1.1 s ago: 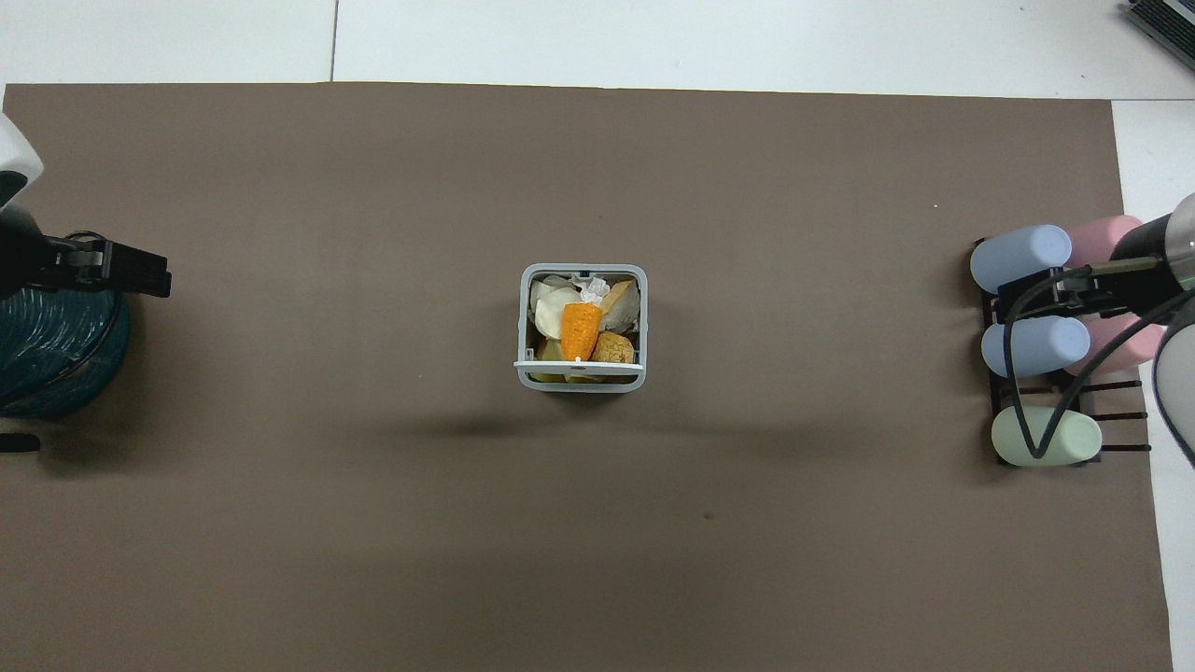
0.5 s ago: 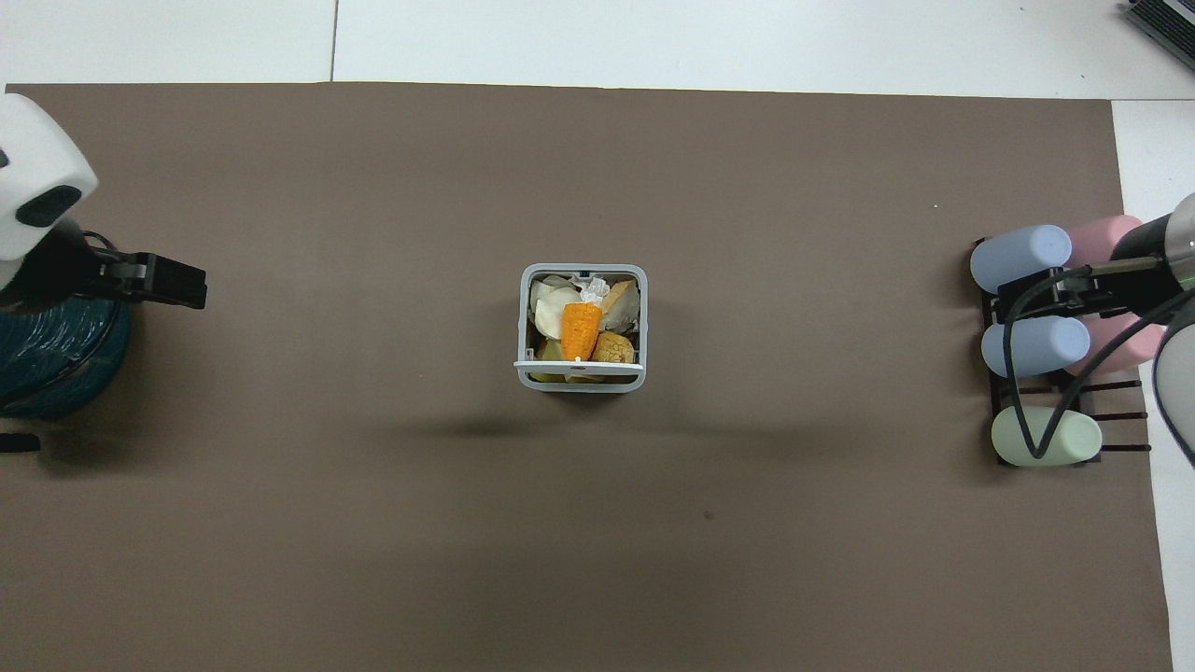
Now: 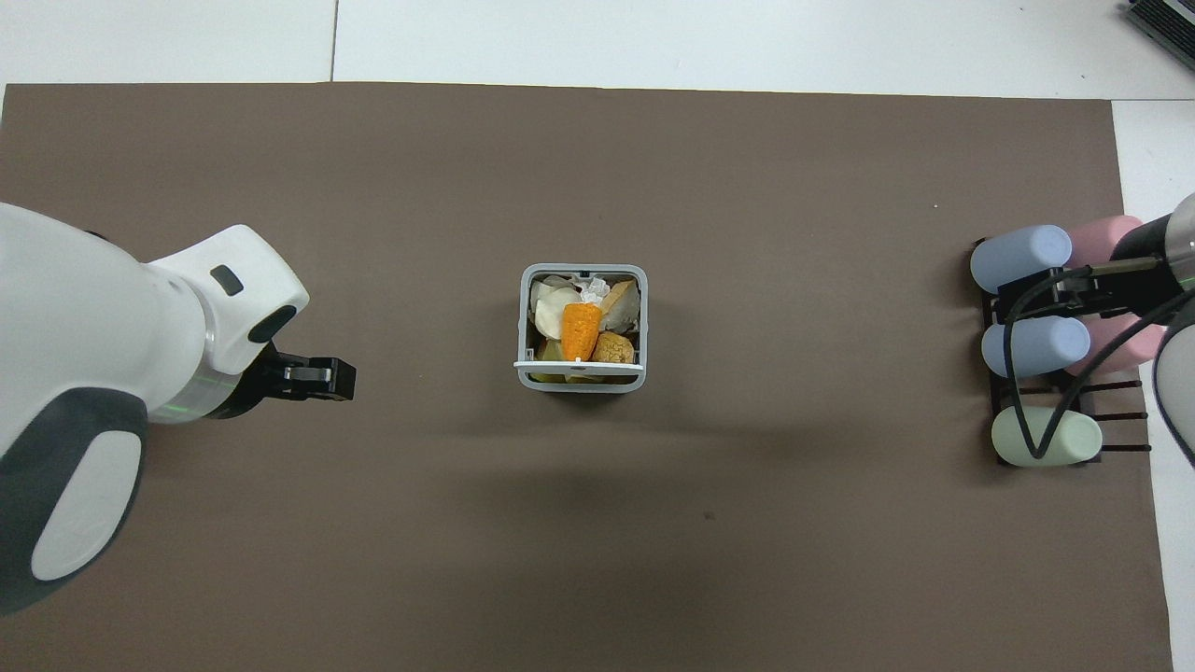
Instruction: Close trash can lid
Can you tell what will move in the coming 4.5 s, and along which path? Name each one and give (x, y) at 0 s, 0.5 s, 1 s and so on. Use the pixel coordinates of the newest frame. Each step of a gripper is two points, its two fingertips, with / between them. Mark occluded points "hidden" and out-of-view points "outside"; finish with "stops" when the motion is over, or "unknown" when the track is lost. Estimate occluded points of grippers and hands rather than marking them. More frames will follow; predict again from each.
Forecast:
white trash can lid: (581, 371) (581, 371) (581, 371) (581, 363) (581, 337) (583, 327) stops
left gripper: (351, 394)/(355, 373) (476, 428)/(477, 406) (591, 439)/(589, 420) (622, 391)/(619, 372) (618, 330)/(615, 311) (627, 312)/(623, 293) (636, 301)/(631, 282) (595, 275)/(590, 257) (434, 245)/(432, 225) (297, 245)/(299, 224)

